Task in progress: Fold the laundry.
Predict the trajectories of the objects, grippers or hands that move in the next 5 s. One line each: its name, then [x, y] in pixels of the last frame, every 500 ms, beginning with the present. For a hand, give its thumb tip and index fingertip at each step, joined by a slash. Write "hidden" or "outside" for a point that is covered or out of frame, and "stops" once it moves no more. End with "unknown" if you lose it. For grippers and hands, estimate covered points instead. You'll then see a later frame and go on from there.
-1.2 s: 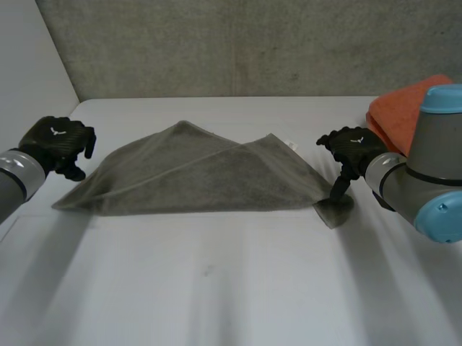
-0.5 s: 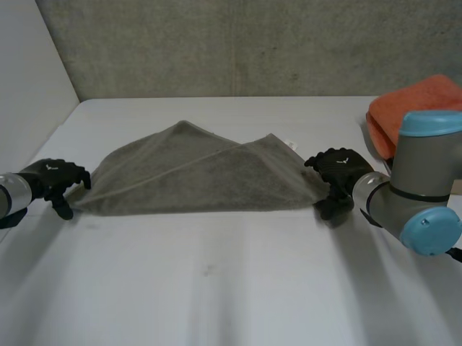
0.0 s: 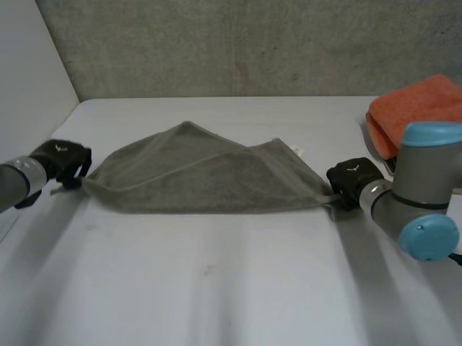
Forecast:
grey towel: [208, 176] [227, 197] [191, 177] [165, 150] [179, 119] [187, 136] [195, 153] [203, 155] [205, 94] [208, 33] [211, 50]
left robot hand: [76, 185]/[82, 177] [92, 87]/[95, 78] [69, 47]/[84, 34] [48, 29]/[58, 15] [70, 69]/[73, 56] [77, 96]/[80, 85] [83, 123]/[87, 114] [85, 134]/[90, 127] [67, 86]/[72, 78] [49, 37]/[55, 28] [55, 52]/[65, 36]
right robot hand: [339, 205]/[335, 195] [345, 247]/[305, 187] [276, 182]/[251, 142] [288, 139]/[281, 133] [357, 105]/[348, 101] [349, 138]/[341, 131] [341, 171]/[335, 161] [339, 184]/[333, 171] [357, 116]/[351, 106] [376, 49]/[369, 41] [379, 55]/[371, 40]

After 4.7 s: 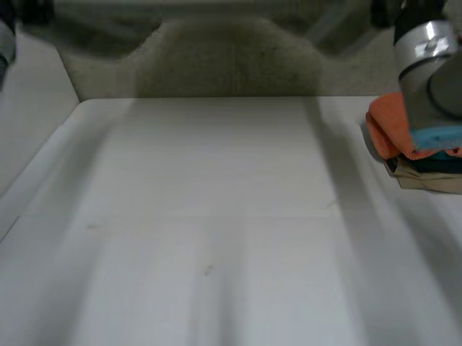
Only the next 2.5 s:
grey towel: [209, 9] [212, 77] [215, 146] [218, 214] stops
left robot hand: [42, 17]/[48, 9] [64, 75]/[77, 55] [86, 132]/[105, 100] [108, 190]/[133, 146] [112, 190]/[135, 145] [115, 190]/[138, 143]
right robot hand: [383, 22]/[377, 14] [376, 77]/[367, 58] [369, 133]/[357, 101] [362, 188]/[346, 144] [363, 203]/[352, 163] [365, 218]/[357, 182]

